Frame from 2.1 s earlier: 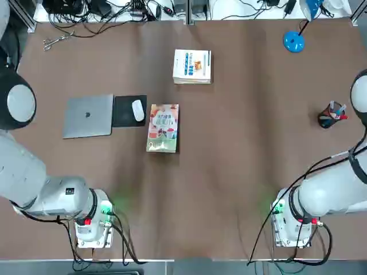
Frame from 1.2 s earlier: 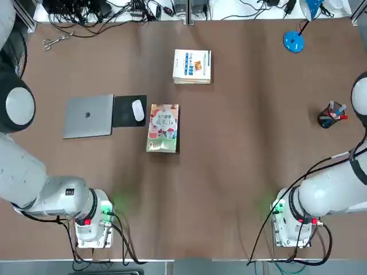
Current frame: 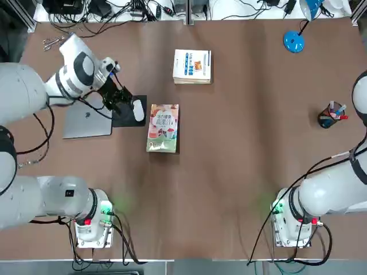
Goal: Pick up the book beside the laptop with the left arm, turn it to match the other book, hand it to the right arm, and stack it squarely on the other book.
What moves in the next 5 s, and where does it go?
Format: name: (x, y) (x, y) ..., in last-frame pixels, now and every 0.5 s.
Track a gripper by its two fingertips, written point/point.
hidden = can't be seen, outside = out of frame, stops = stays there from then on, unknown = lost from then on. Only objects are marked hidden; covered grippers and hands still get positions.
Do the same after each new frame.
colorful pink and green book: (163, 128) (163, 128) (163, 128) (163, 128) (163, 128) (163, 128) (164, 127) (165, 122) (163, 107) (159, 89) (156, 57)
left gripper: (120, 113)/(133, 108) (131, 133)/(143, 125) (137, 148)/(147, 139) (142, 148)/(151, 139) (147, 147)/(154, 139) (153, 143)/(156, 140) (156, 144)/(157, 142) (155, 138)/(156, 136) (151, 120)/(152, 119) (144, 99)/(146, 97) (138, 65)/(140, 63)

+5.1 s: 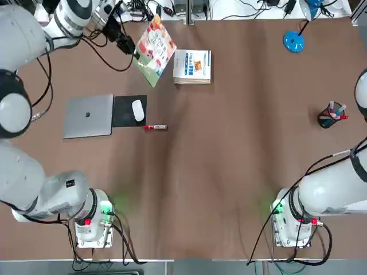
colorful pink and green book: (155, 50) (160, 44) (172, 43) (180, 54) (182, 59) (182, 54) (185, 59) (188, 60) (189, 59) stops
left gripper: (137, 58)/(139, 56) (142, 47)/(143, 45) (155, 43)/(156, 42) (163, 48)/(165, 47) (166, 51)/(168, 50) (166, 47)/(168, 46) (169, 51)/(171, 50) (171, 52)/(173, 51) (174, 52)/(175, 51) (175, 50)/(177, 49) (175, 50)/(178, 48)

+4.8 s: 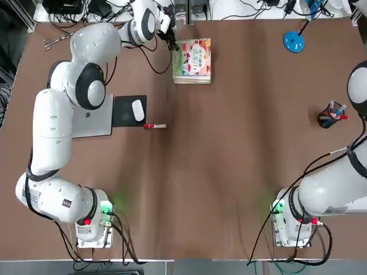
left gripper: (176, 50)/(178, 49) (174, 48)/(179, 46) (169, 39)/(173, 37) (150, 25)/(155, 21) outside outside outside outside outside outside outside
right gripper: outside outside (265, 11)/(270, 6) (236, 31)/(235, 22) (216, 32)/(215, 24) (203, 44)/(202, 38) (201, 51)/(200, 45) (201, 51)/(200, 48) stops

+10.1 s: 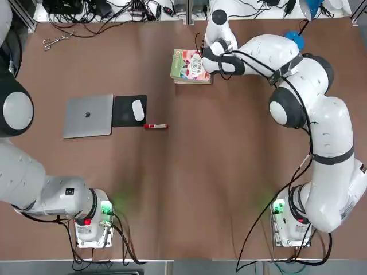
right gripper: (205, 56)/(204, 54) (204, 55)/(204, 53) (204, 55)/(204, 53) (205, 54)/(204, 51) (206, 53)/(205, 51) (206, 53)/(205, 50) (207, 50)/(206, 45) (213, 39)/(212, 32) (228, 20)/(227, 13) outside outside

